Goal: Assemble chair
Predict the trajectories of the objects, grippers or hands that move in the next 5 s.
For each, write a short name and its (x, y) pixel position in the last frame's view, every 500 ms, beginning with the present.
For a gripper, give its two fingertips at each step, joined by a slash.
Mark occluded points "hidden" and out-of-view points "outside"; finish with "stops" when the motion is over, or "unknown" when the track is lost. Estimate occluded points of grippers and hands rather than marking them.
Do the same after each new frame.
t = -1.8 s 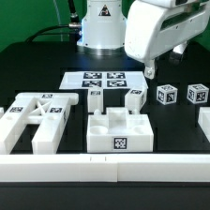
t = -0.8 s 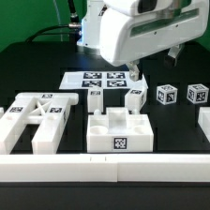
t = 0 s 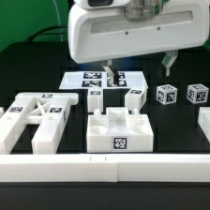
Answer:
white chair seat: (120, 131) (120, 131) (120, 131) (120, 131) (120, 131) (119, 131) (118, 132) (131, 134) (158, 137) (174, 140) (174, 140)
gripper: (118, 83)/(158, 76) (119, 84)/(159, 77) (118, 109)/(161, 105) (120, 122)/(162, 118) (124, 132)/(163, 128) (136, 132)/(152, 130) (143, 131)/(145, 131) (155, 133)/(157, 133) (192, 143)/(195, 143) (196, 145)/(200, 145) (170, 116)/outside

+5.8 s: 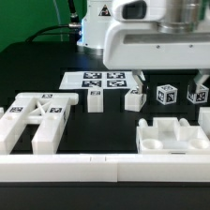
white chair leg: (136, 98) (136, 98) (136, 98) (136, 98) (136, 98) (136, 98) (136, 98) (136, 98) (136, 98) (134, 98) (131, 97)
gripper: (148, 94)/(189, 93) (137, 87)/(176, 87) (107, 81)/(142, 84) (102, 80)/(136, 84) (105, 79)/(139, 82) (105, 83)/(140, 83) (108, 81)/(143, 82) (110, 86)/(145, 87) (115, 94)/(148, 96) (116, 98)/(148, 100) (124, 99)/(138, 99)

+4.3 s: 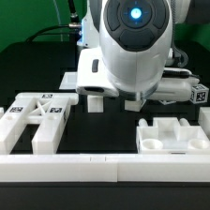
white chair leg: (136, 98) (130, 98) (132, 95) (138, 87) (150, 73) (167, 60) (181, 58) (184, 62) (202, 74) (205, 88) (206, 99)
gripper: (116, 98)/(148, 100) (122, 98)/(139, 100) (125, 96)/(140, 96) (133, 76)/(150, 76) (139, 77)/(157, 77) (153, 62)/(173, 62) (170, 50)/(193, 49) (179, 55)/(202, 54) (192, 61)/outside (197, 74)/outside (201, 83)/outside

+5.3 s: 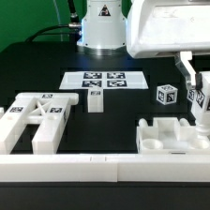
white chair leg: (206, 103) (204, 109) (203, 114) (202, 119) (202, 121) (201, 122) stops
gripper: (200, 88)/outside (197, 93)/outside (196, 103)/outside (195, 108)/outside (197, 110)/outside (185, 110)/outside (186, 87)/outside (180, 93)/outside (179, 97)/outside (178, 107)/outside (182, 110)/outside

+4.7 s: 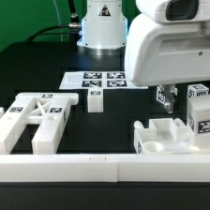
gripper: (177, 110)/outside (187, 109)/outside (190, 108)/outside (196, 108)/outside (200, 107)/outside (187, 106)/outside (183, 111)/outside (182, 119)/outside (189, 119)/outside (192, 119)/outside (194, 117)/outside

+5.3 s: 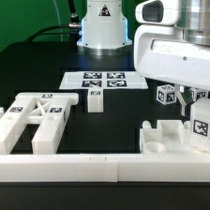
white chair seat: (177, 143) (178, 143) (178, 143) (178, 143) (177, 143) (174, 143) (177, 143) (181, 143) stops
white chair leg: (203, 126) (205, 126) (205, 126) (205, 126) (205, 126) (204, 127) (206, 127) (208, 127) stops
gripper: (194, 116)/outside (187, 112)/outside (181, 113)/outside (184, 116)/outside (192, 119)/outside (197, 117)/outside (198, 116)/outside (202, 114)/outside (193, 111)/outside (190, 113)/outside (191, 118)/outside

